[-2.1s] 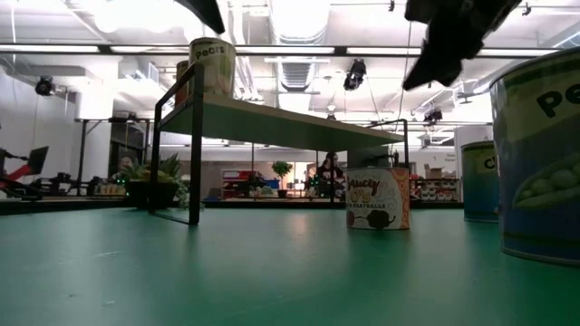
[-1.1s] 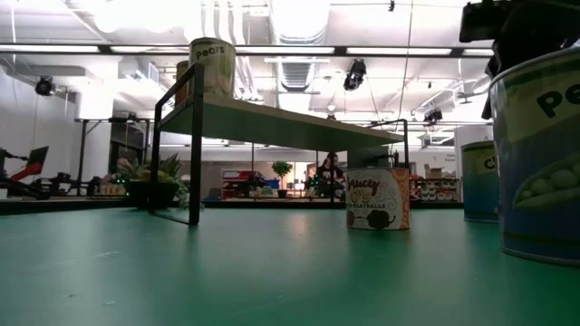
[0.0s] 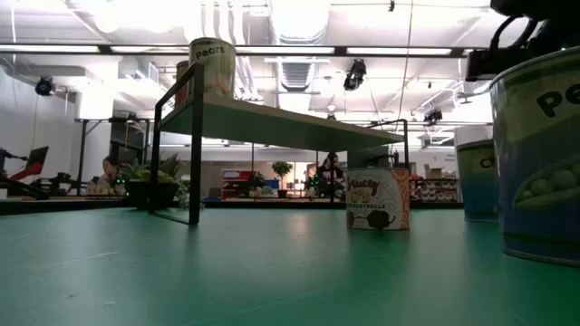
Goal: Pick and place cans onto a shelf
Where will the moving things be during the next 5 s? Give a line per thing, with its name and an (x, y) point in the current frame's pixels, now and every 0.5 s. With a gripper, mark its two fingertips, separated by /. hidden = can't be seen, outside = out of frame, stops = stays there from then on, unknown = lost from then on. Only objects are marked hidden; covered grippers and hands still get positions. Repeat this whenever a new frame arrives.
blue cherries can: (485, 181) (435, 112) (364, 23) (317, 52) (269, 81) (273, 91) stops
robot's left gripper: outside outside (209, 25)/(209, 25) (200, 55)/(200, 55) (203, 55)/(203, 55) (206, 56)/(206, 56) (206, 52)/(206, 52) (204, 64)/(204, 64) (208, 54)/(208, 54) (204, 68)/(204, 68) (207, 71)/(207, 71)
robot's right gripper: (500, 153)/(493, 152) (458, 59)/(454, 74) (369, 2)/(371, 14) (301, 49)/(304, 59) (277, 71)/(280, 79) (279, 81)/(282, 89) (284, 63)/(287, 73) outside/(311, 5) outside outside outside/(328, 6)

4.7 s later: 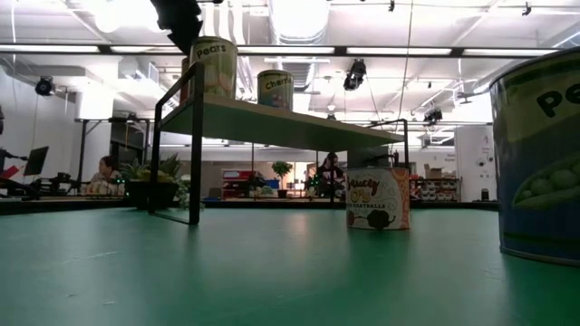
green pears can: (214, 72) (218, 68) (221, 65) (226, 62) stops
robot's left gripper: (206, 72)/(206, 72) (206, 70)/(206, 70) (205, 65)/(205, 65) (209, 40)/(209, 40) outside outside stops
robot's right gripper: outside outside/(328, 7) outside/(330, 13) (322, 52)/(322, 59) (311, 79)/(316, 83) (289, 102)/(290, 104) (283, 74)/(283, 74) (282, 66)/(282, 66) (274, 57)/(274, 57) (288, 70)/(288, 70) (274, 55)/(274, 55)

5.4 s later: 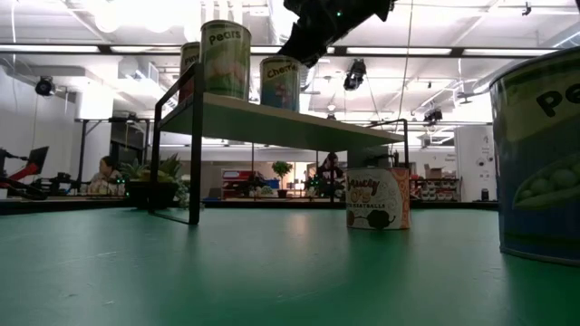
white and orange meatballs can: (378, 198) (378, 198) (378, 198) (378, 198) (378, 198) (378, 198) (378, 198) (378, 198) (373, 198) (379, 110) (359, 41)
robot's right gripper: (274, 72)/(274, 72) (277, 67)/(277, 67) (280, 66)/(280, 66) (283, 20)/(283, 20) outside (432, 90)/(432, 90) (408, 133)/(404, 135) (410, 177)/(394, 173) (397, 198)/(384, 190) (401, 101)/(389, 112) (370, 41)/(366, 52)

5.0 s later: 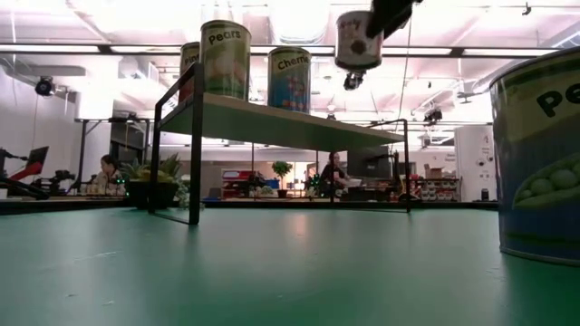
white and orange meatballs can: (359, 41) (349, 68) (339, 95) (333, 111) (331, 112) (329, 114) (323, 115) (318, 116) (314, 113) stops
robot's right gripper: (370, 41)/(366, 52) (351, 86)/(348, 91) (344, 110)/(339, 113) (354, 78)/(350, 85) (347, 96)/(346, 97) (349, 103)/(349, 103) (336, 101)/(336, 101) (320, 84)/(320, 84) (332, 101)/(332, 101) (327, 84)/(327, 84) (309, 97)/(309, 97)

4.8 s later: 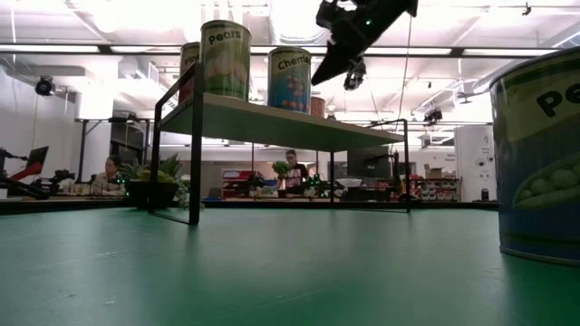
white and orange meatballs can: (310, 111) (316, 114) (318, 114) stops
robot's left gripper: outside outside outside outside (37, 84)/(37, 84) outside outside outside outside outside outside
robot's right gripper: (312, 83)/(312, 83) (321, 107)/(321, 107) (323, 106)/(323, 106) (327, 66)/(327, 66) outside outside outside (388, 5)/(387, 5) (393, 14)/(392, 14) (413, 13)/(413, 13) outside

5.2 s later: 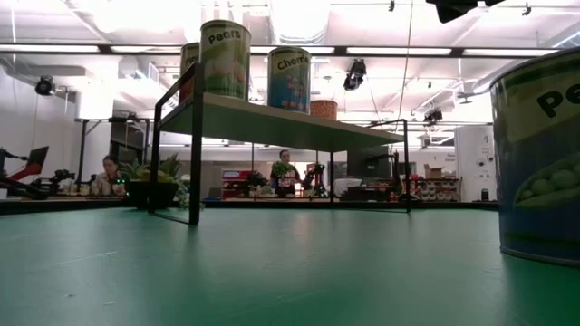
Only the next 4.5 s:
green can with orange fruit picture: hidden hidden (366, 6) (362, 19) (359, 27) (360, 26) (359, 25) (363, 37) (363, 57) (357, 73)
robot's left gripper: outside outside outside (355, 29)/(370, 17) (353, 30)/(368, 18) (355, 26)/(369, 14) (359, 21)/(371, 9) outside outside outside
robot's right gripper: outside outside (428, 8)/(428, 8) (428, 18)/(418, 26) (406, 14)/(374, 42) (384, 26)/(358, 42) (381, 24)/(358, 40) (386, 37)/(366, 52) (373, 60)/(367, 70) (358, 74)/(365, 81)

